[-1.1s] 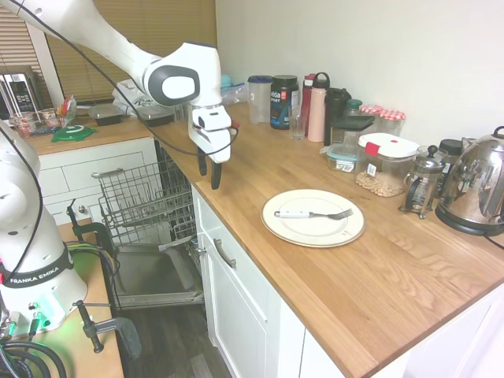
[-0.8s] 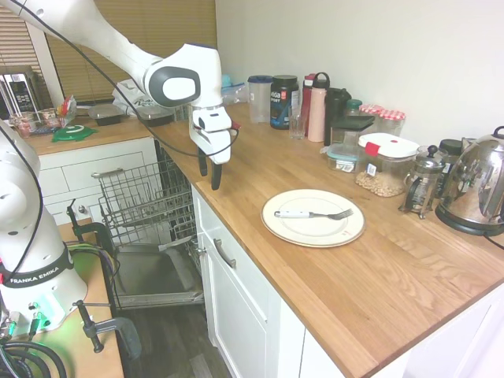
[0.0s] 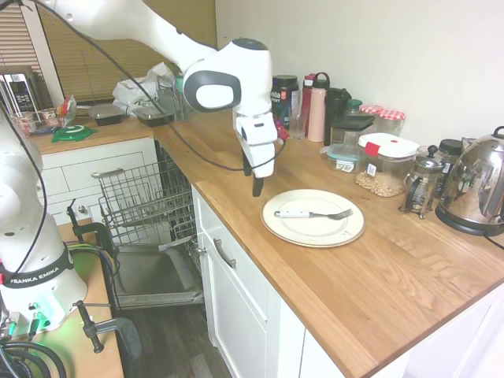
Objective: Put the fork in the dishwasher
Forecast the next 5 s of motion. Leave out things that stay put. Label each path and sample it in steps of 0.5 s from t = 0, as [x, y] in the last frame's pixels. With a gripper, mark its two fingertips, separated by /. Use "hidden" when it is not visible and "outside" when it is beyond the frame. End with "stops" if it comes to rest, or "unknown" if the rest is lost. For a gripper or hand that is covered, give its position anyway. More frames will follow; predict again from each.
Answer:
white-handled fork: [313, 214] [313, 214] [313, 214] [313, 214] [312, 211] [310, 210] [300, 182] [247, 171] [181, 169] [119, 169] [126, 183]
gripper: [258, 195]/[250, 176] [297, 209]/[292, 188] [309, 221]/[306, 200] [309, 219]/[307, 202] [308, 216]/[307, 205] [307, 212]/[307, 210] [305, 182]/[305, 182] [228, 154]/[228, 154] [151, 167]/[151, 167] [120, 170]/[120, 170] [126, 190]/[126, 190]

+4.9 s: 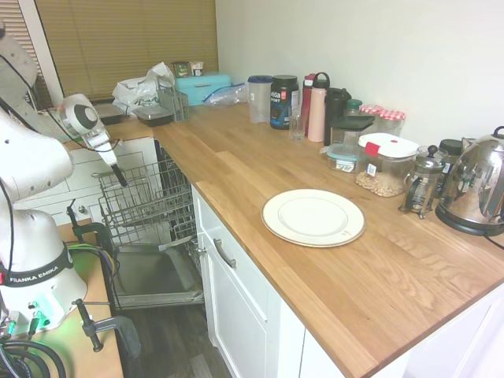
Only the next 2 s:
white-handled fork: [123, 182] [144, 190] [144, 195] [138, 200] [139, 205]
gripper: [124, 187]/[124, 187] [145, 195]/[142, 191] [145, 198]/[142, 192] [136, 194]/[133, 184] [134, 200]/[130, 185]

